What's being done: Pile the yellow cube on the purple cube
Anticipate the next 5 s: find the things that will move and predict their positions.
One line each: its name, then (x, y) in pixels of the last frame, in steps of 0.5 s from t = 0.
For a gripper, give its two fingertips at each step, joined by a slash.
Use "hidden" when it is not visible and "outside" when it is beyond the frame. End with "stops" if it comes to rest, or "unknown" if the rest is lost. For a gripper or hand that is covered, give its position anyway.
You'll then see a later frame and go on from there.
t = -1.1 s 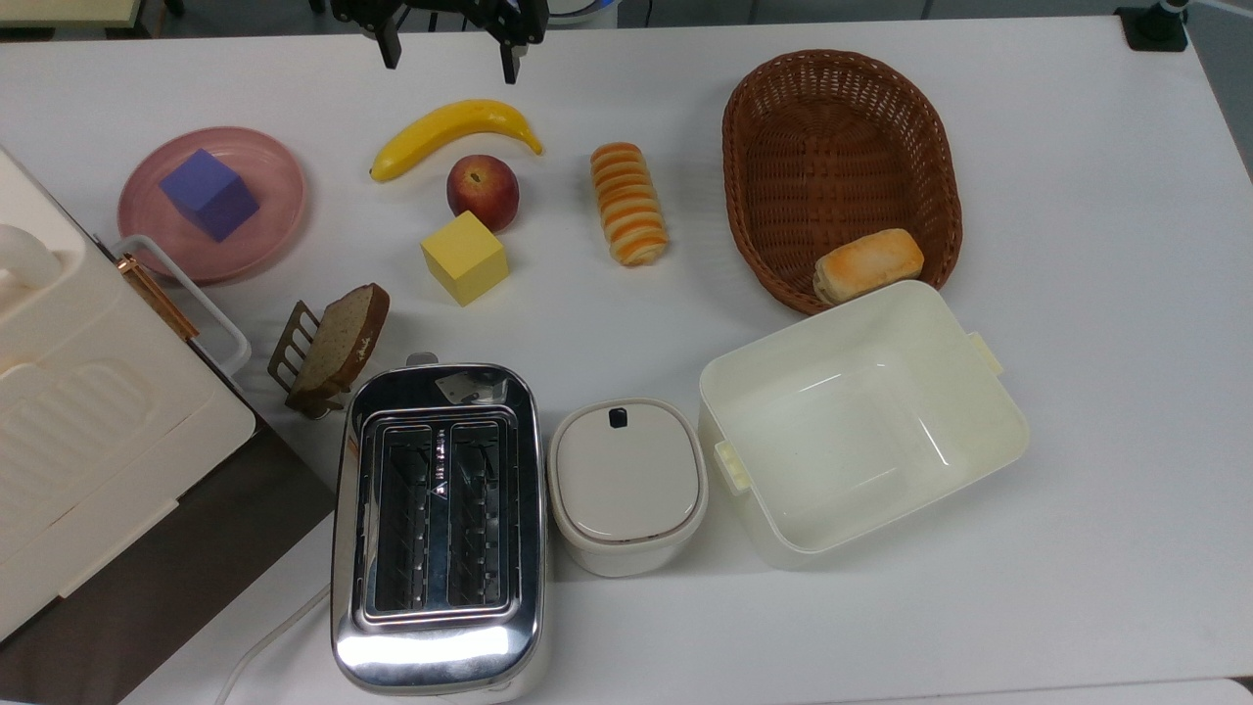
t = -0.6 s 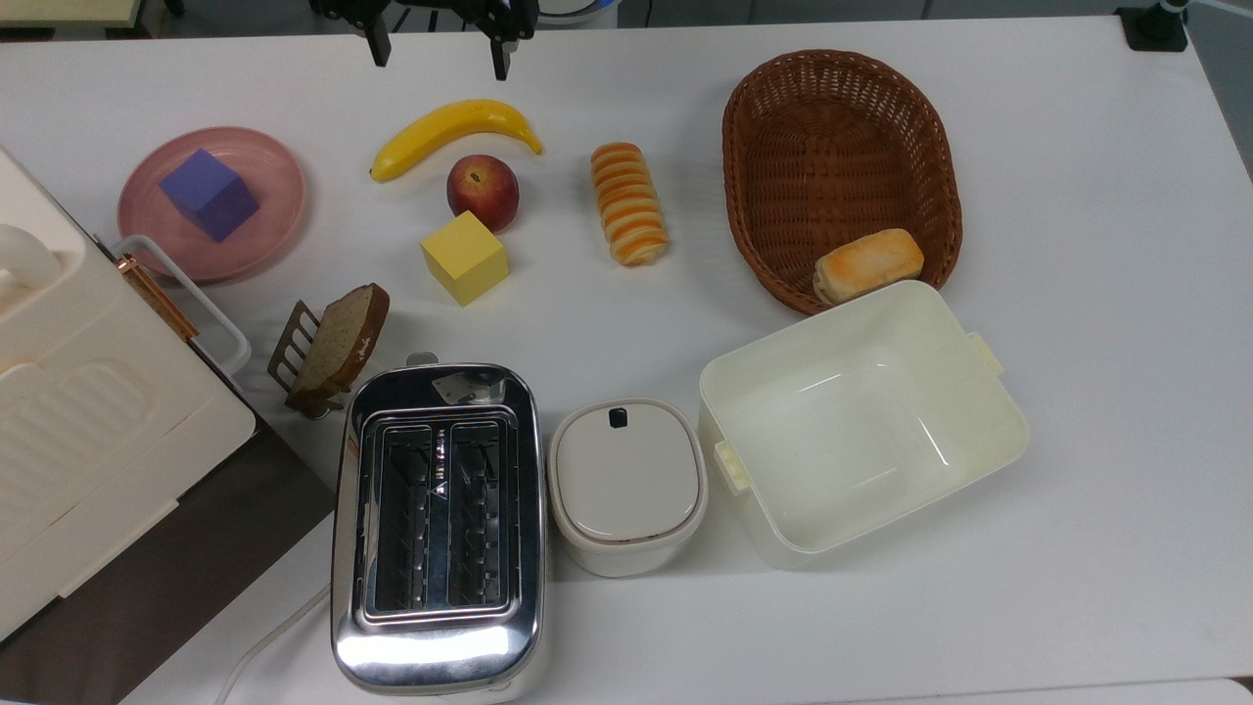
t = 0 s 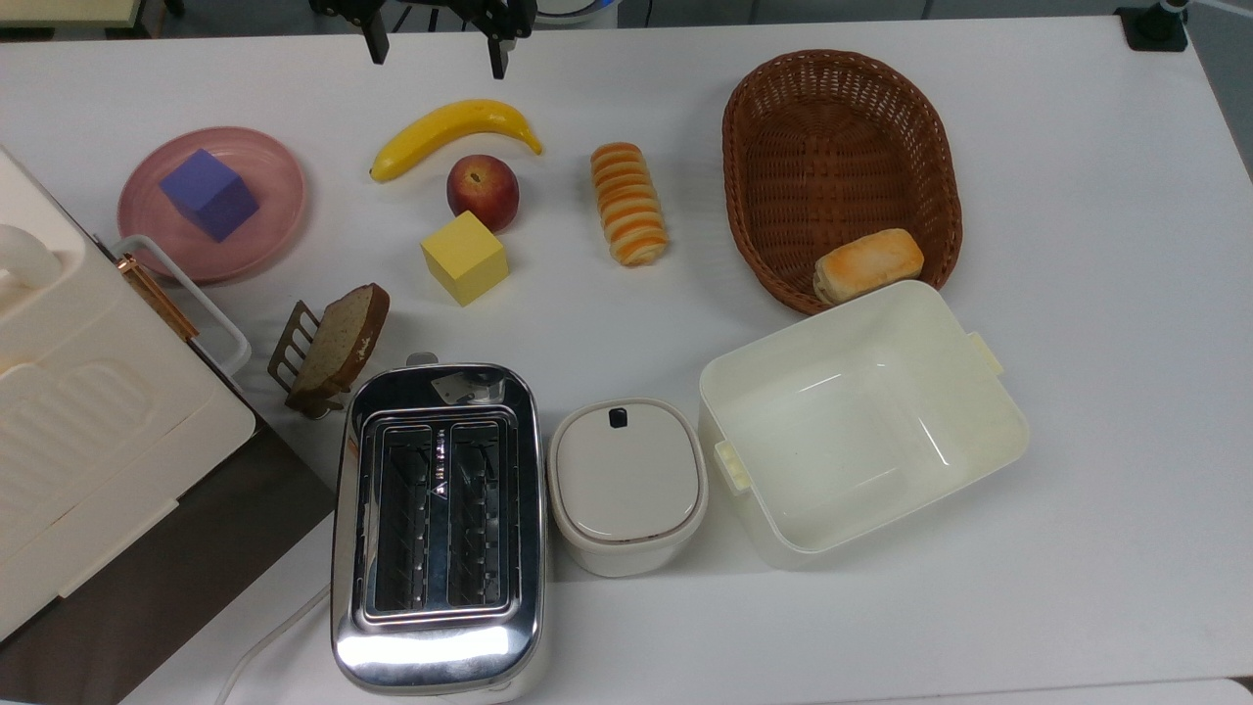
yellow cube: (466, 257) (466, 257) (466, 257) (466, 257) (466, 257) (466, 257) (466, 257) (466, 257) (461, 256) (434, 245) (345, 186)
gripper: (385, 53)/(494, 66) (388, 54)/(497, 67) (412, 85)/(517, 97) (416, 140)/(494, 179) (404, 149)/(460, 203) (412, 202)/(469, 254) (414, 213)/(474, 264) (418, 226)/(479, 276) (420, 234)/(476, 279) (425, 246)/(462, 275) (315, 149)/(355, 180)

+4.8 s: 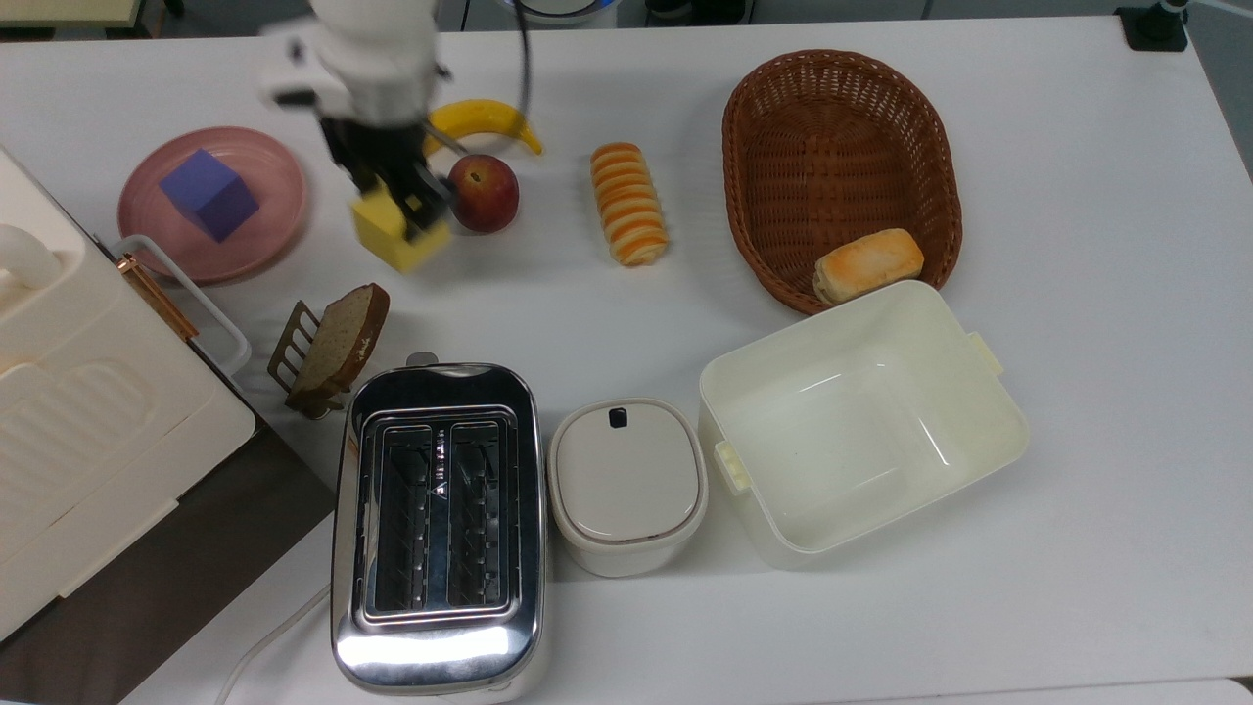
yellow cube: (399, 223) (238, 111) (171, 99) (169, 130) (176, 139) (182, 145) (186, 149) (192, 158) stops
gripper: (373, 208)/(412, 238) (200, 79)/(240, 110) (133, 68)/(170, 98) (146, 119)/(183, 148) (151, 126)/(188, 155) (158, 134)/(195, 163) (161, 138)/(198, 165) (147, 122)/(209, 169) (134, 117)/(197, 164) (184, 6)/(275, 49) (363, 47)/(465, 78)

